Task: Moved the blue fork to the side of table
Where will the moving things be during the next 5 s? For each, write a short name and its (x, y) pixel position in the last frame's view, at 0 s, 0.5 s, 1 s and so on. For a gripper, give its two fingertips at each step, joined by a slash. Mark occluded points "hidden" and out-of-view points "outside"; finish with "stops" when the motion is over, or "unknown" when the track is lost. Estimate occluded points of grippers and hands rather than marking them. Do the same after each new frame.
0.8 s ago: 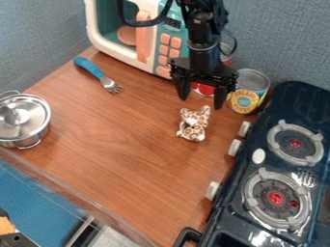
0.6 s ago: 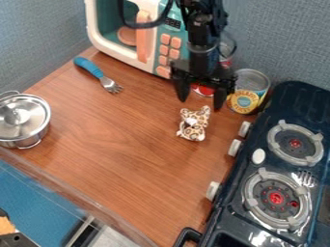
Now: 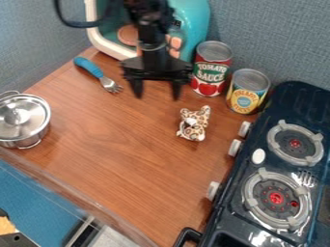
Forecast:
blue-handled fork: (98, 75) (98, 75) (98, 75) (98, 75) (98, 77) (97, 79) (114, 88) (156, 106) (188, 152) (195, 177) (190, 179)
black robot gripper: (139, 98)/(176, 101) (98, 89)/(130, 82) (88, 83)/(116, 73) (80, 81)/(105, 71) (81, 83)/(102, 74) (86, 84)/(101, 77) (106, 91)/(119, 86) (148, 106)/(165, 104) (182, 147)/(201, 150) (189, 172)/(208, 177) (184, 174)/(202, 179)

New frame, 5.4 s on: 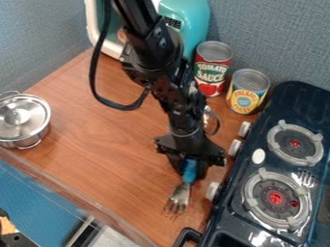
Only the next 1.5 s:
black robot gripper: (181, 175)/(200, 179) (171, 162)/(201, 170) (164, 152)/(201, 163) (164, 150)/(201, 160)

